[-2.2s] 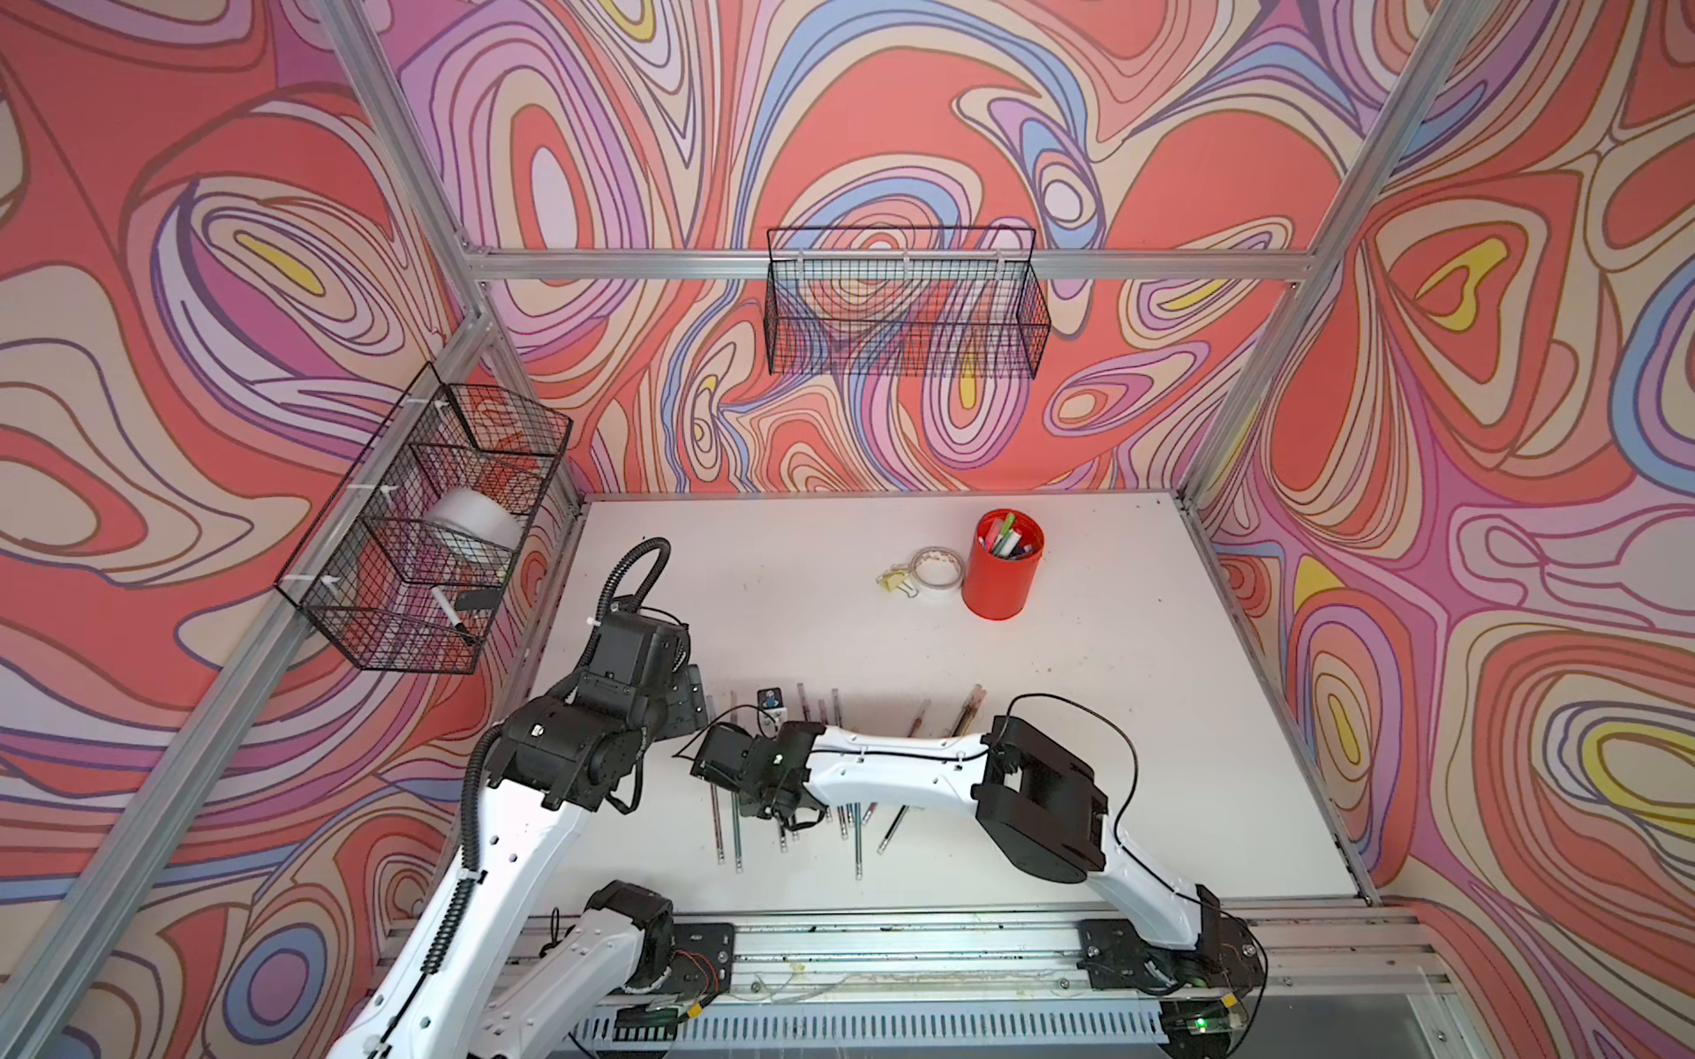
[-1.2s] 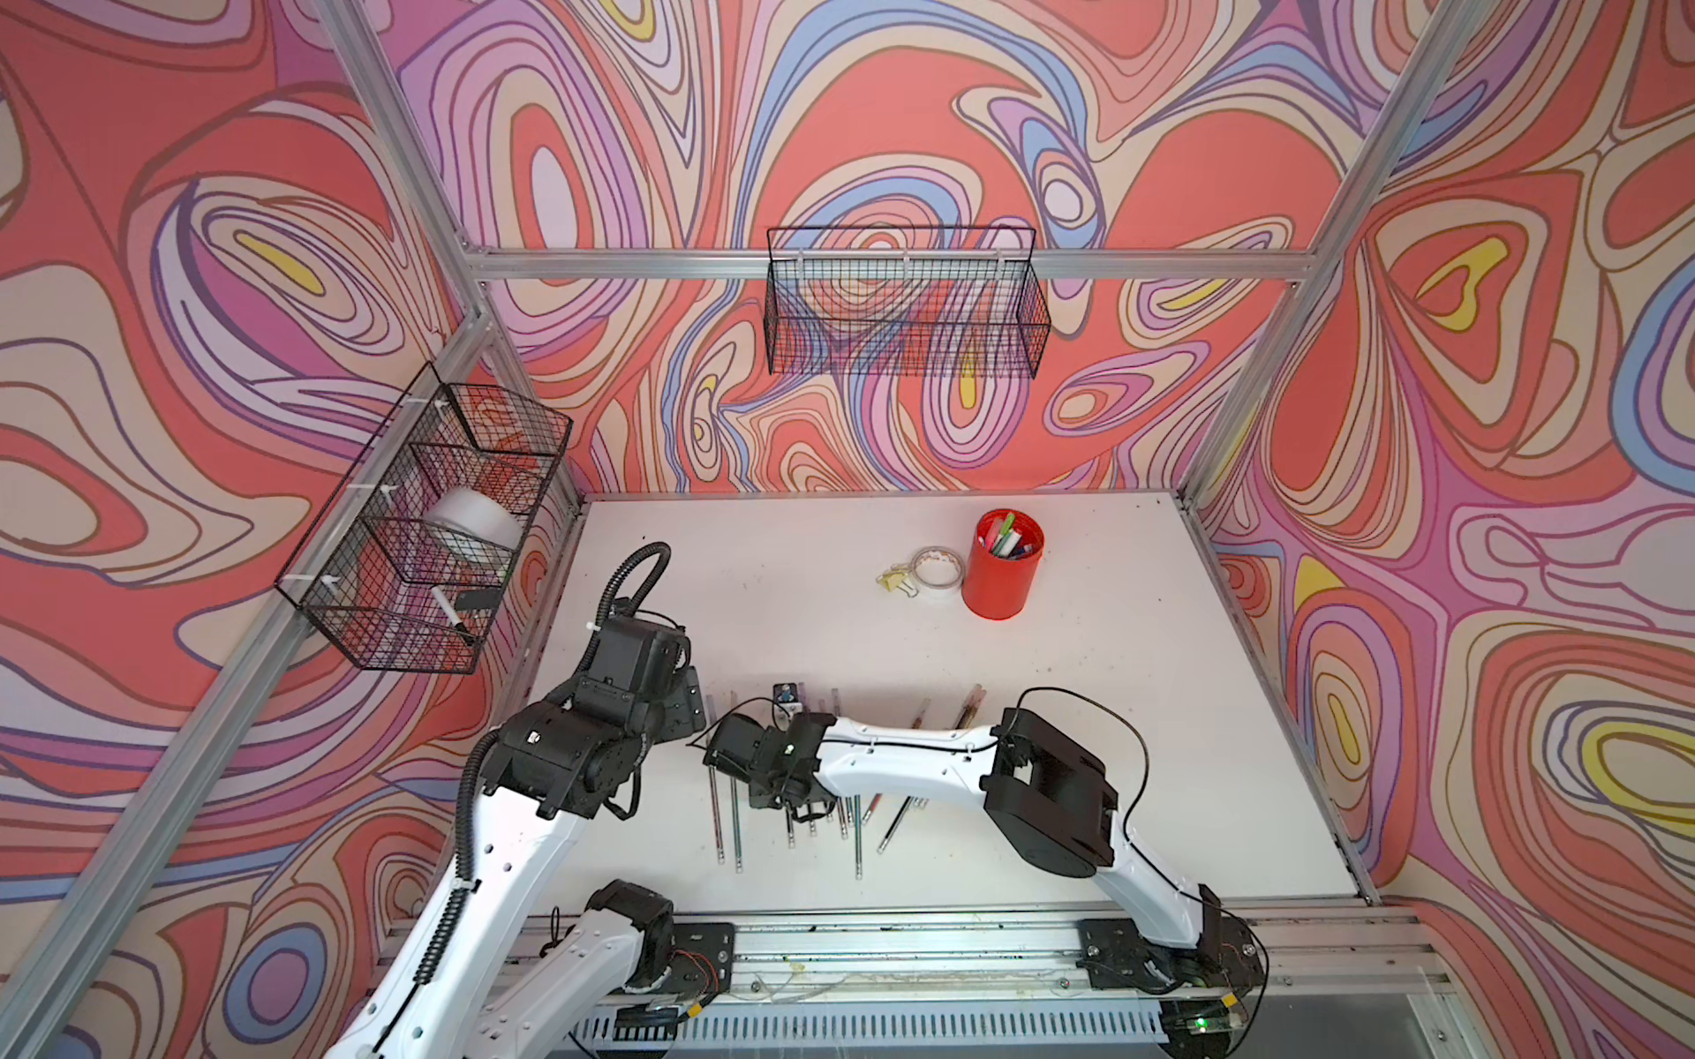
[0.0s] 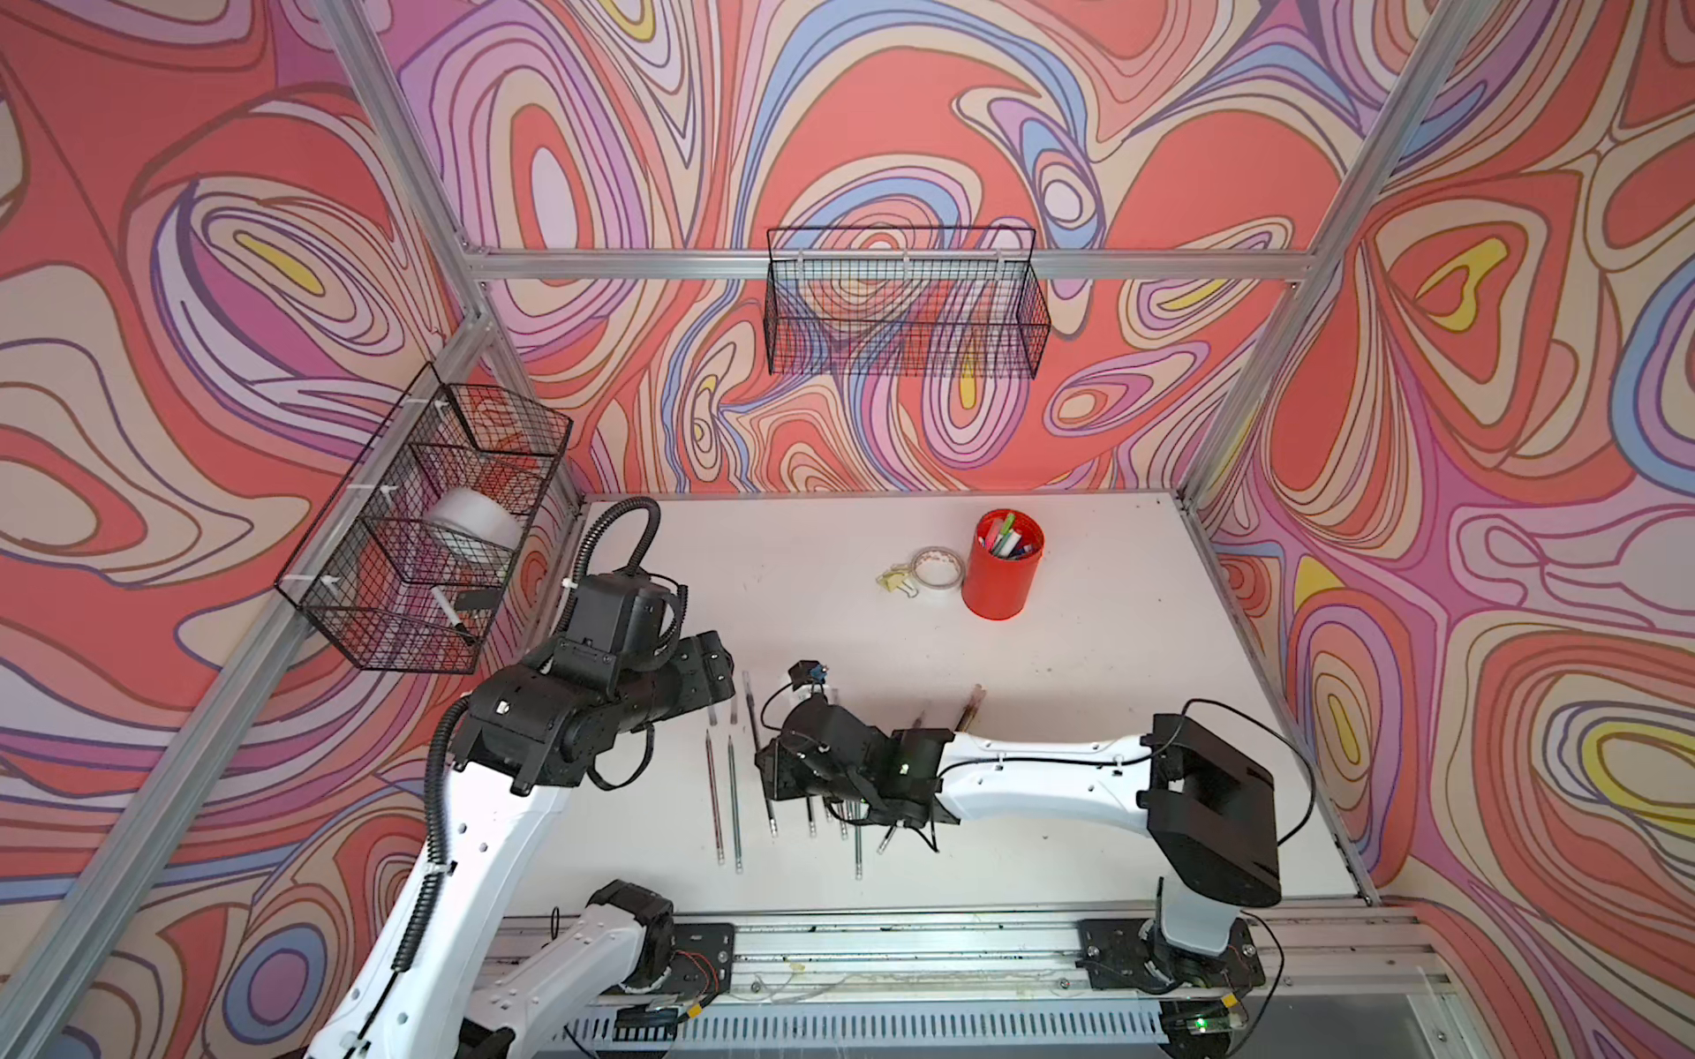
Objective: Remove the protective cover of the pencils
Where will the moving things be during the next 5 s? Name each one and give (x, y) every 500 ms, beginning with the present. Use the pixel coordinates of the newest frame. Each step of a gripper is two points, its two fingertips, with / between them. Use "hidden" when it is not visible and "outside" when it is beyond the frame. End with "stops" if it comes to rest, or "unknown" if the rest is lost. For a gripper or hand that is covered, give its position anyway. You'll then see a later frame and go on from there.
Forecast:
dark pencil: (760, 757) (747, 750) (738, 758) (732, 761) (730, 763) (735, 764) (737, 763) (747, 773) (768, 799) stops
robot's left gripper: (669, 682)/(731, 661) (703, 678)/(755, 658) (708, 674)/(756, 655) (716, 673)/(757, 657) (729, 667)/(736, 664) (733, 667)/(738, 665) (728, 642)/(734, 641) (724, 603)/(730, 603) (743, 627)/(748, 627) (748, 639)/(754, 639) (749, 656)/(754, 656)
robot's right gripper: (757, 759)/(759, 759) (737, 743)/(739, 743) (731, 751)/(732, 751) (722, 760)/(724, 759) (720, 761)/(722, 760) (711, 757)/(719, 755) (715, 752)/(717, 752) (729, 768)/(731, 768) (755, 802)/(757, 802) stops

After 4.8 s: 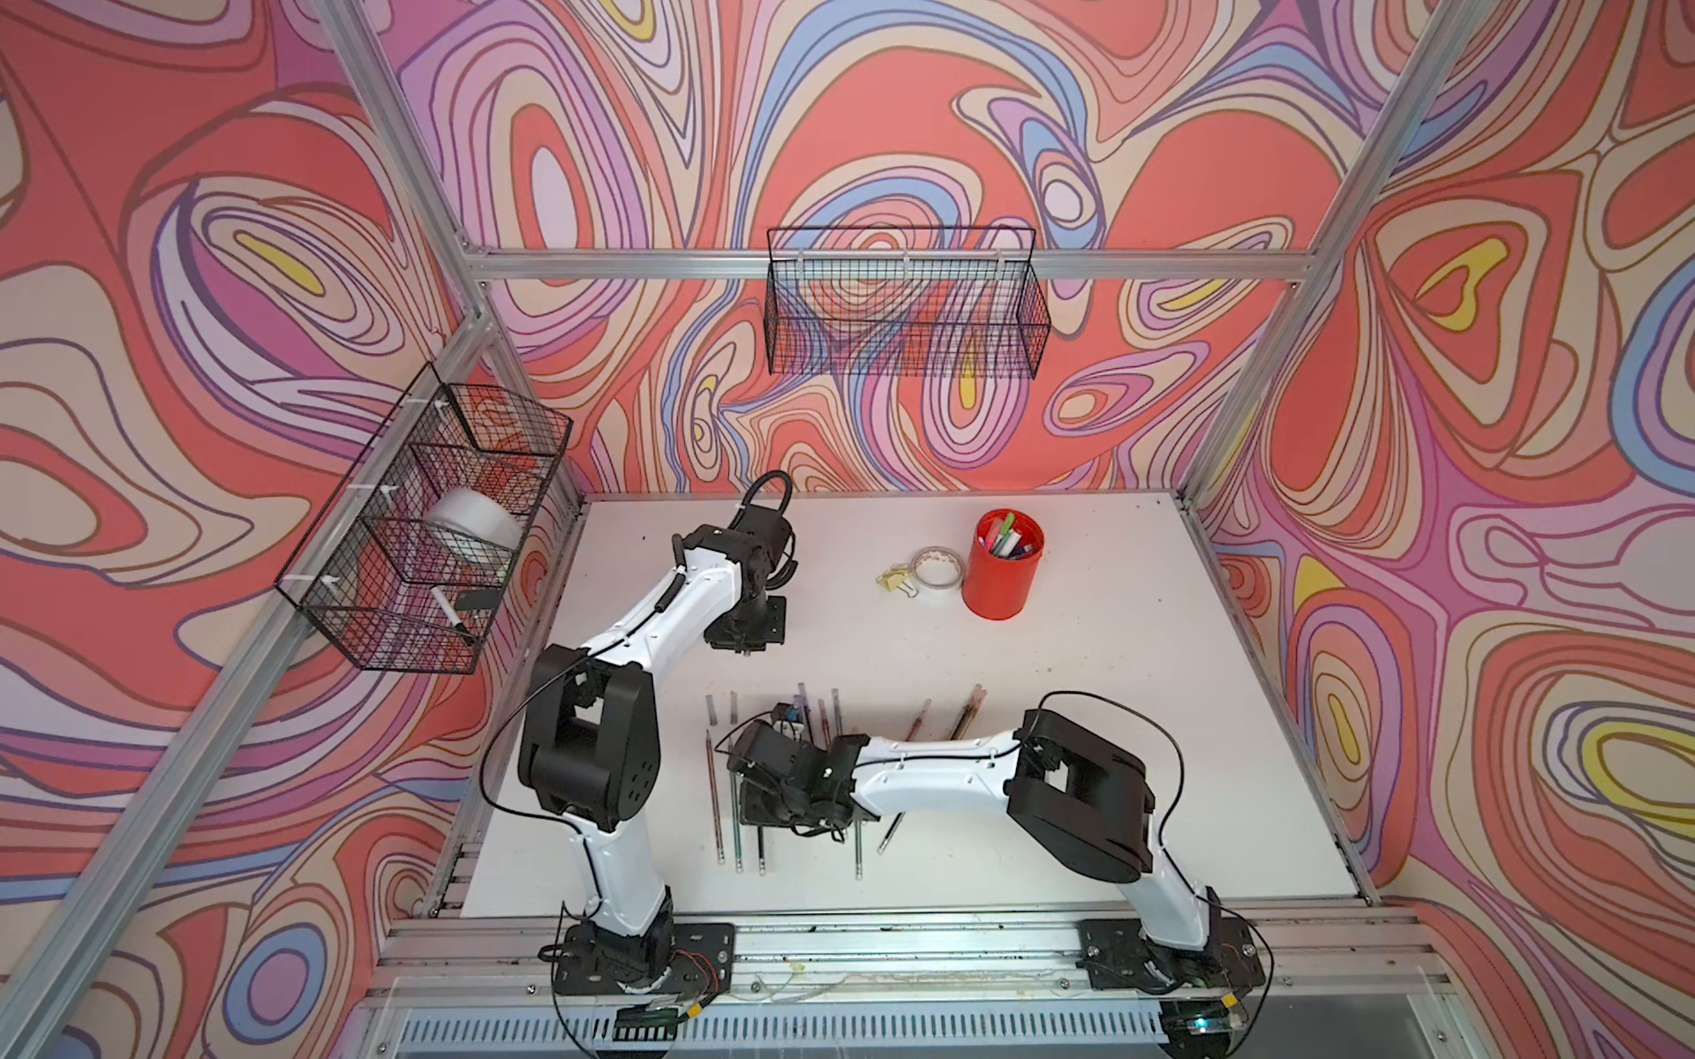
robot's left gripper: (749, 646)/(754, 646) (747, 678)/(752, 678) (752, 696)/(757, 695) (753, 699)/(758, 698) (753, 698)/(758, 698) (751, 698)/(760, 698) (747, 698)/(763, 697) (745, 692)/(766, 691) (737, 653)/(762, 650) (727, 640)/(753, 637) (703, 628)/(733, 623)
robot's right gripper: (751, 806)/(754, 806) (747, 804)/(757, 805) (744, 800)/(763, 803) (762, 793)/(777, 794) (759, 792)/(773, 792) (747, 792)/(772, 793) (761, 792)/(785, 792) (775, 780)/(798, 779) (786, 777)/(807, 776) stops

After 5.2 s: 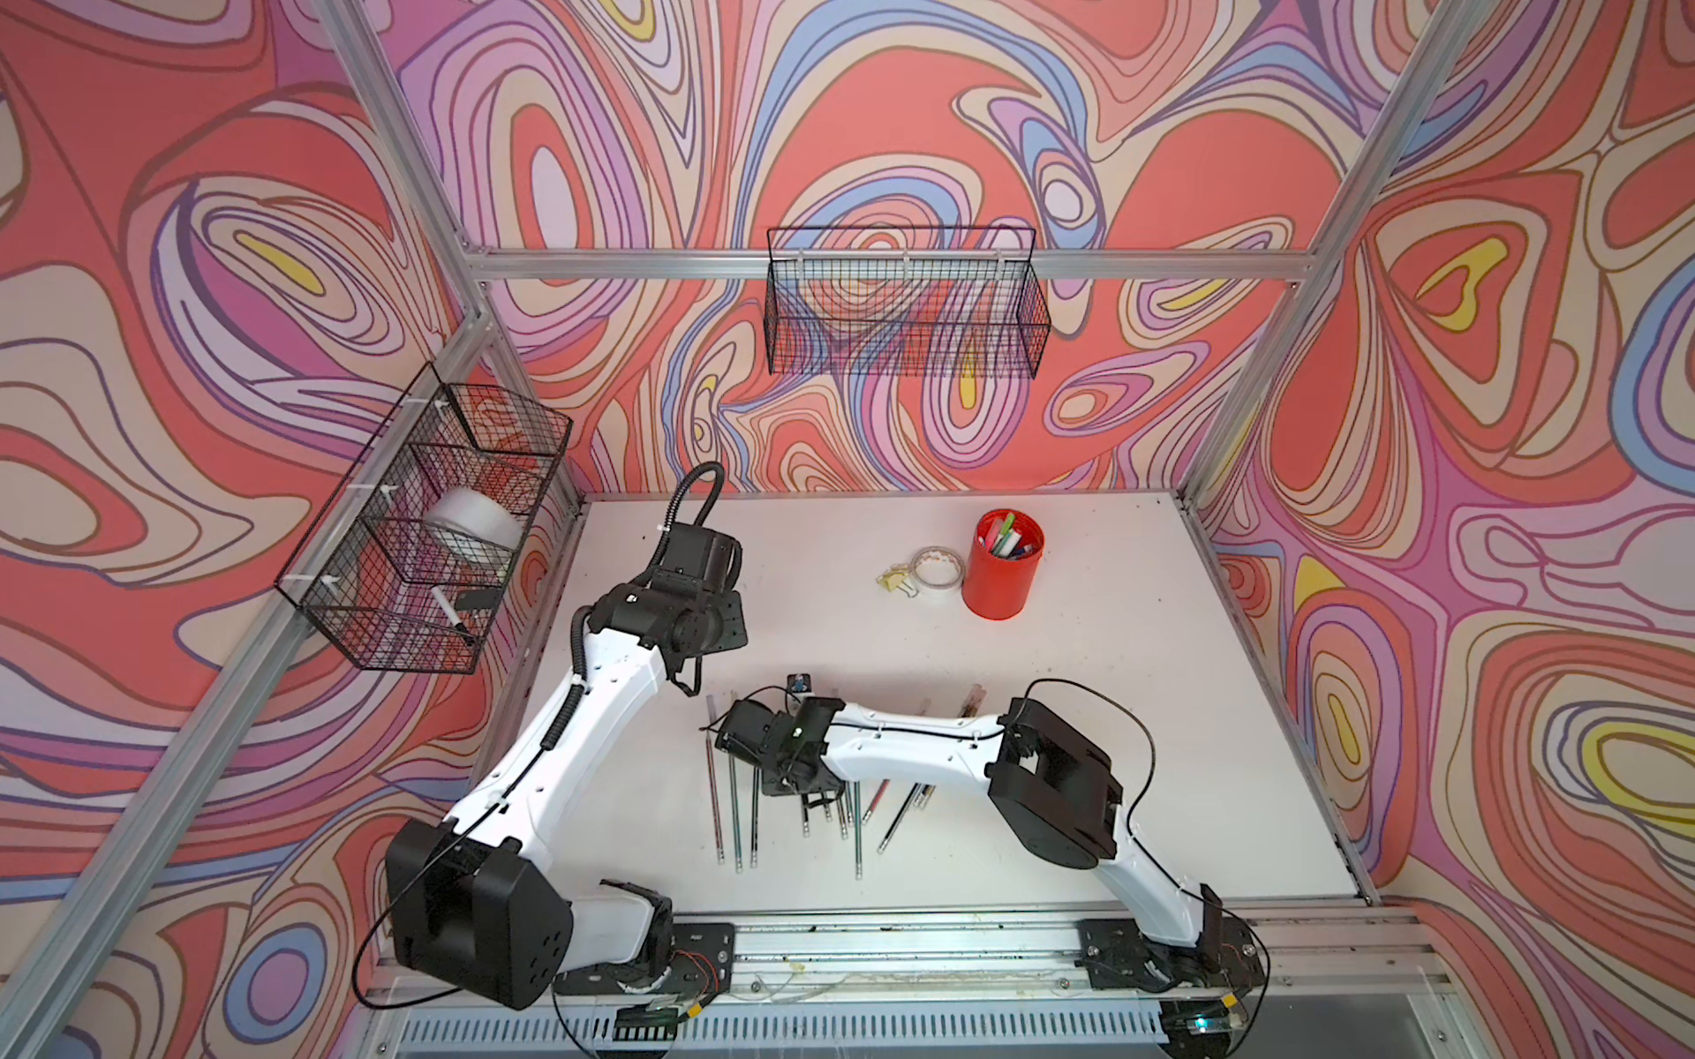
dark blue pencil: (802, 762) (795, 762) (781, 758) (770, 750) (765, 747) (765, 747) (765, 747) (766, 746) (768, 744) (776, 758) (785, 776)
robot's left gripper: (697, 628)/(728, 622) (673, 608)/(712, 594) (717, 618)/(756, 599) (728, 637)/(770, 614) (740, 653)/(783, 635) (753, 660)/(792, 645) (761, 662)/(790, 650) (768, 657)/(774, 655) (769, 659)/(774, 658) (768, 624)/(774, 623) (776, 622)/(781, 621)
robot's right gripper: (797, 772)/(802, 771) (792, 775)/(794, 775) (775, 762)/(777, 762) (767, 754)/(768, 754) (758, 747)/(760, 747) (758, 746)/(760, 746) (756, 748)/(758, 748) (756, 748)/(766, 746) (759, 744)/(762, 743) (758, 744)/(761, 744) (778, 762)/(781, 762)

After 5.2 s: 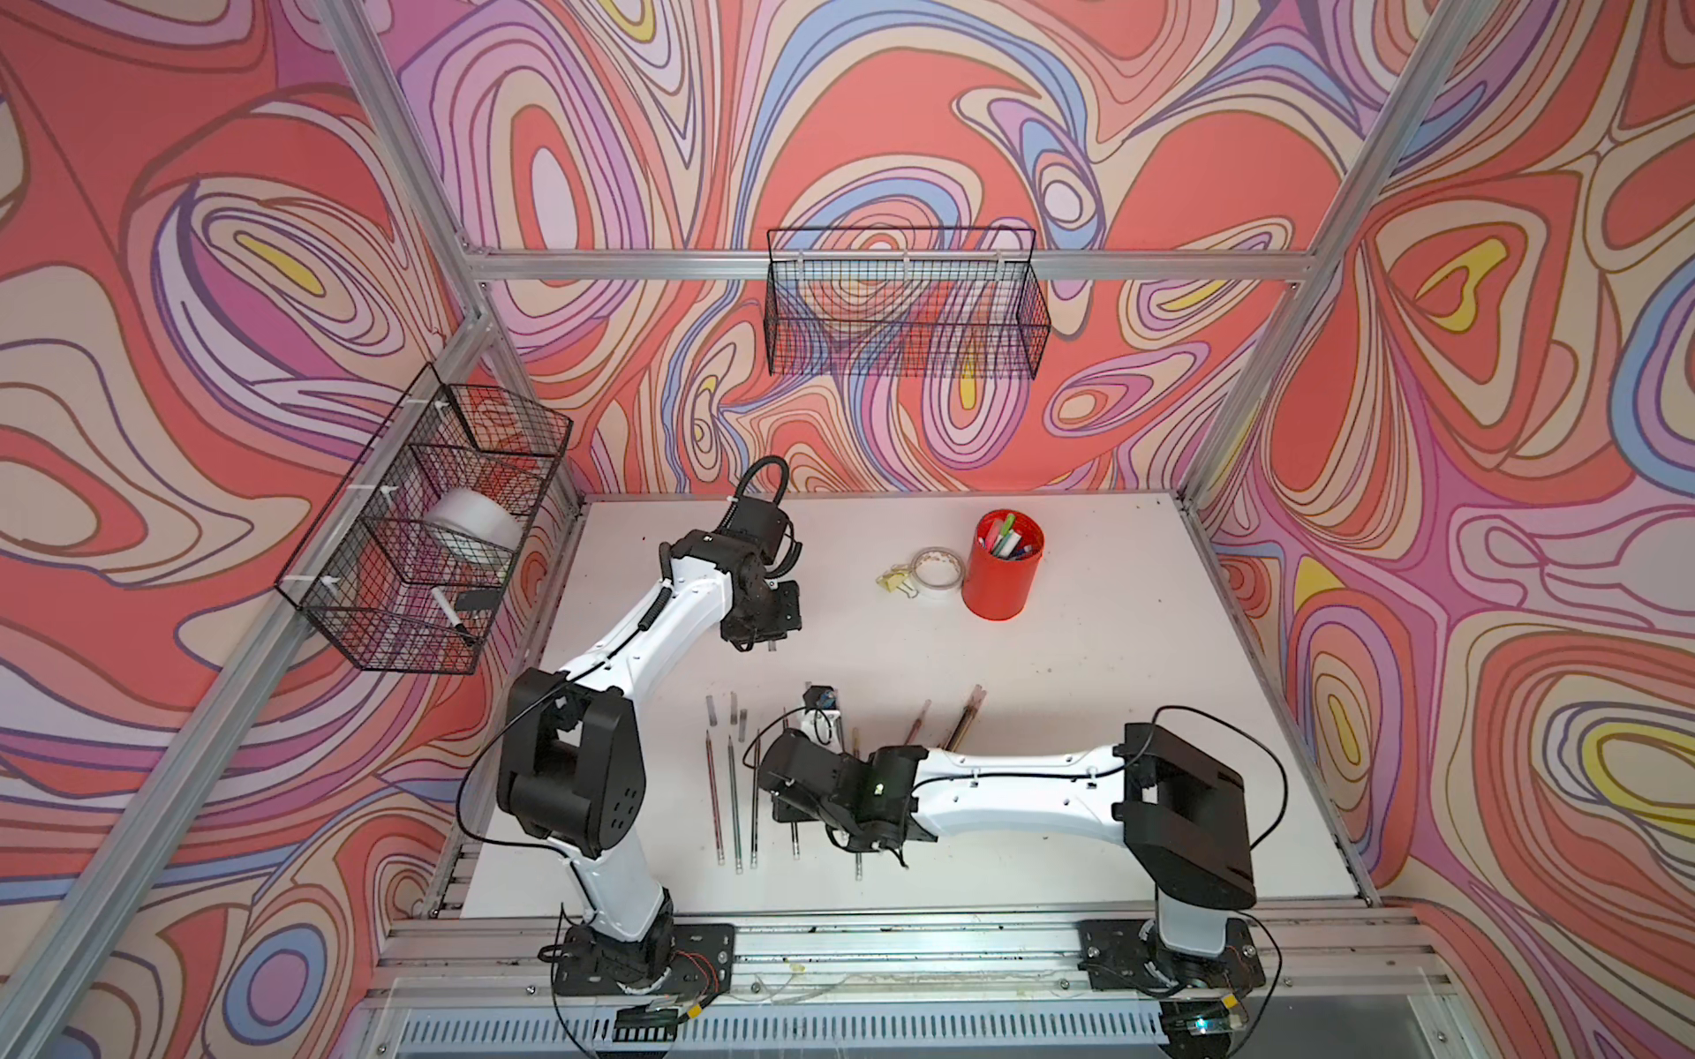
translucent purple pencil cap: hidden (771, 651) (773, 667) (775, 676) (776, 685) stops
robot's left gripper: (778, 631)/(783, 630) (774, 639)/(779, 638) (775, 661)/(781, 660) (774, 673)/(779, 672) (774, 683)/(779, 682) (771, 689)/(782, 687) (769, 689)/(784, 688) (770, 689)/(783, 688) (772, 675)/(787, 672) (768, 644)/(787, 640) (758, 634)/(779, 630)
robot's right gripper: (785, 780)/(788, 780) (786, 803)/(788, 803) (773, 806)/(781, 806) (773, 805)/(783, 805) (786, 766)/(803, 766) (824, 764)/(848, 768) (814, 766)/(832, 768) (822, 768)/(836, 769) (812, 764)/(818, 764) stops

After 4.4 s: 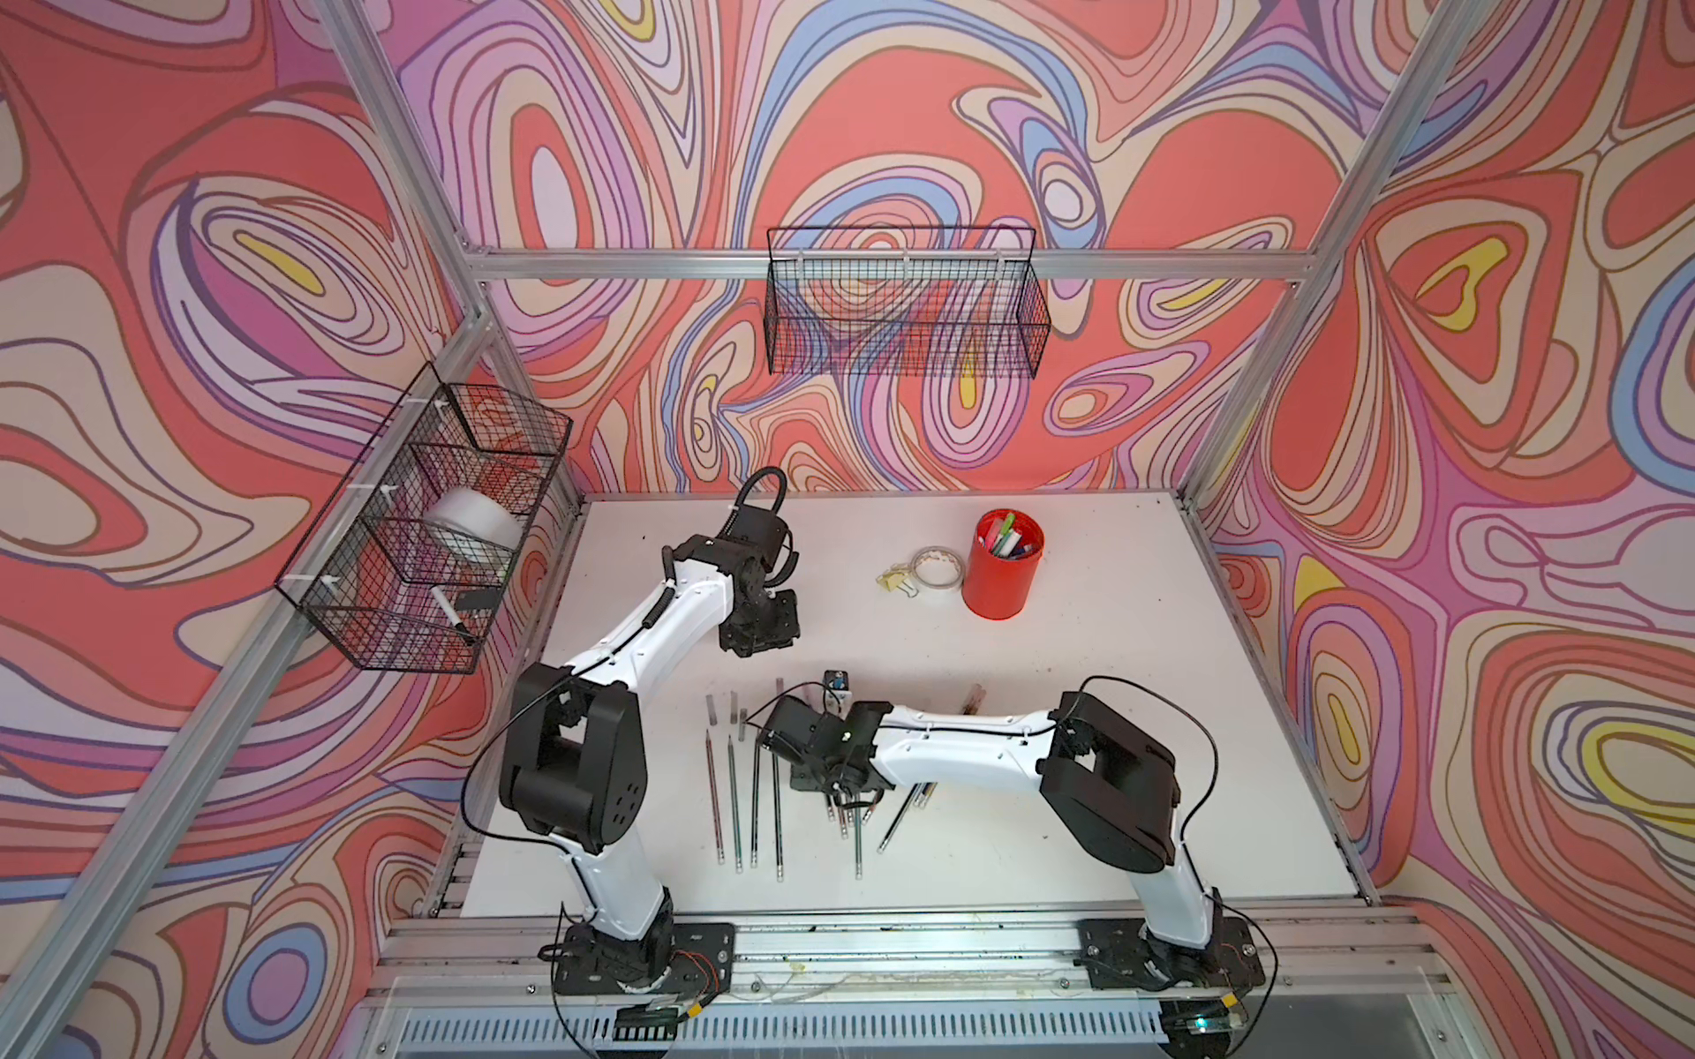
black pencil: (818, 760) (818, 760) (818, 760) (818, 755) (815, 740) (808, 724) (799, 719) (787, 719) stops
translucent pink pencil cap: (810, 691) hidden hidden hidden hidden (800, 643) (792, 645) hidden hidden hidden hidden
robot's left gripper: (769, 645)/(787, 642) (761, 638)/(781, 634) (744, 620)/(768, 615) (728, 608)/(754, 601) (724, 605)/(753, 597) (763, 609)/(793, 593) (774, 638)/(809, 620) (777, 651)/(812, 636) (790, 650)/(809, 643) (790, 649)/(801, 644) (789, 645)/(795, 643)
robot's right gripper: (818, 766)/(824, 766) (810, 766)/(820, 766) (813, 764)/(817, 764) (812, 764)/(813, 764) (811, 757)/(813, 757) (806, 734)/(808, 734) (796, 731)/(797, 731) (780, 727)/(782, 727) stops

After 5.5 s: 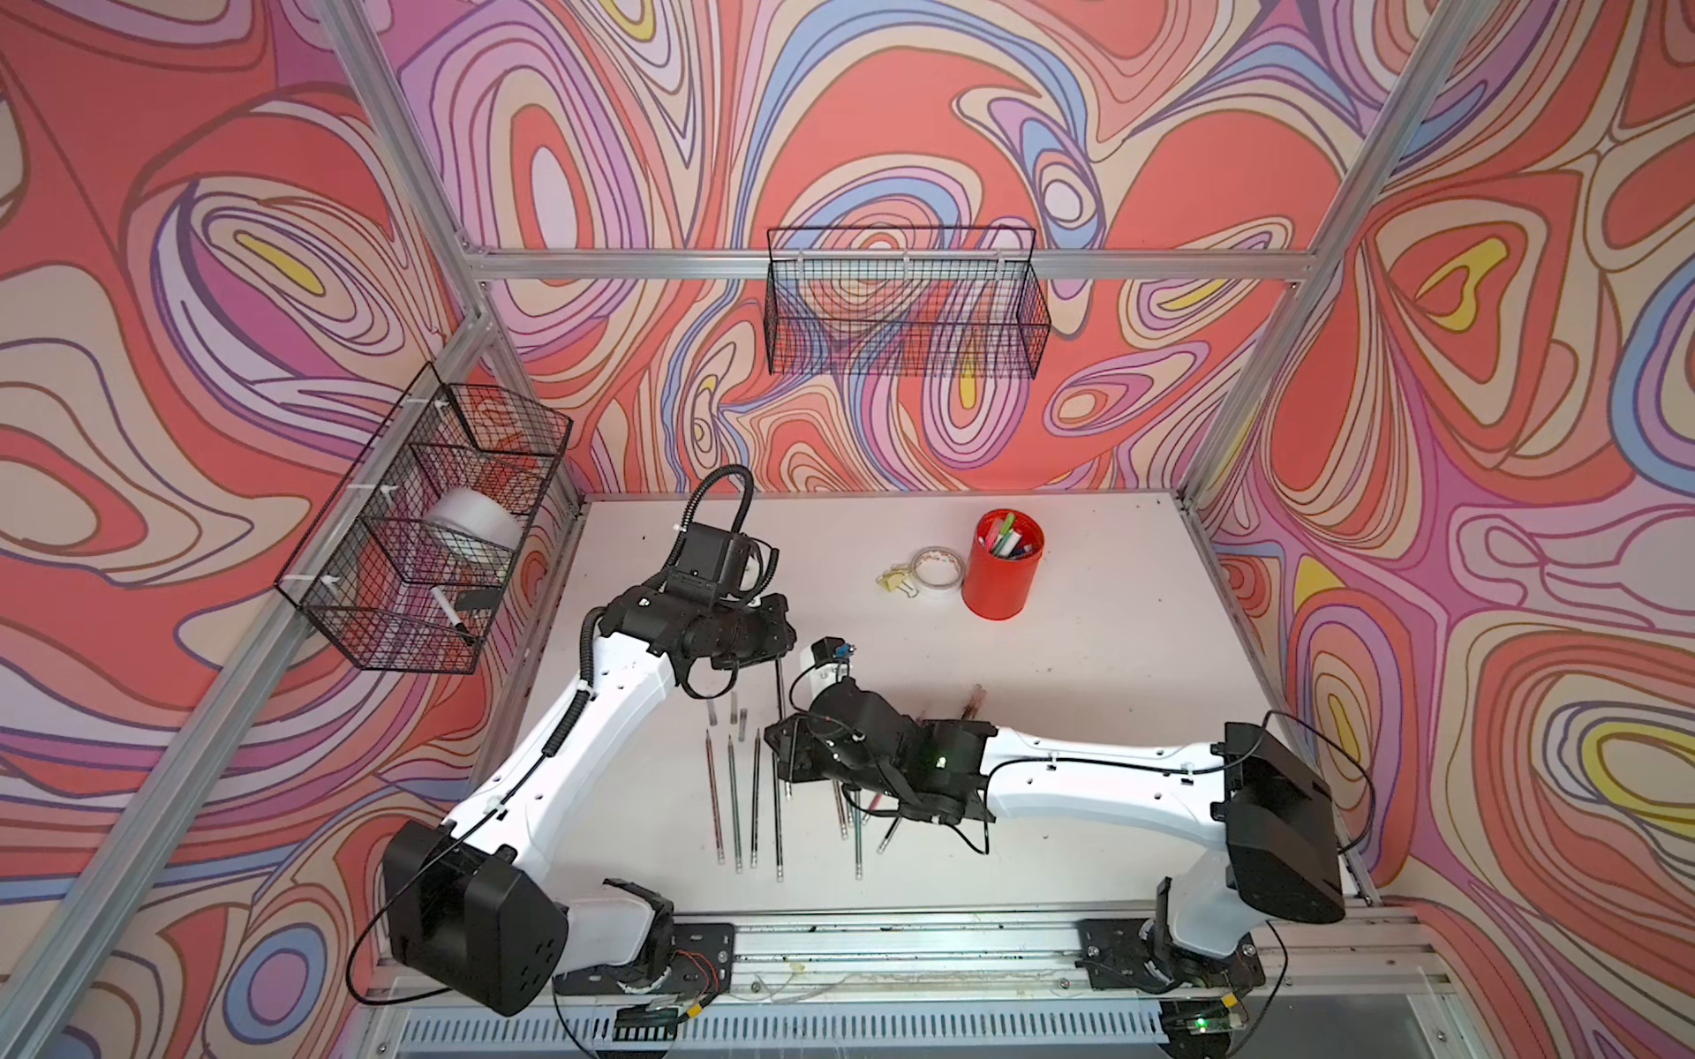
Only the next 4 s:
black pencil: (784, 725) (797, 754) (808, 778) (813, 798) (808, 808) stops
robot's left gripper: (788, 637)/(794, 636) (785, 608)/(791, 607) (788, 646)/(793, 645) (787, 659)/(792, 658) (792, 666)/(798, 665) (795, 685)/(801, 684) (798, 694)/(803, 693) stops
robot's right gripper: (767, 734)/(769, 734) (791, 764)/(794, 764) (800, 811)/(803, 811) (803, 816)/(809, 817) (800, 815)/(810, 816) (791, 792)/(809, 793) (831, 779)/(848, 780) stops

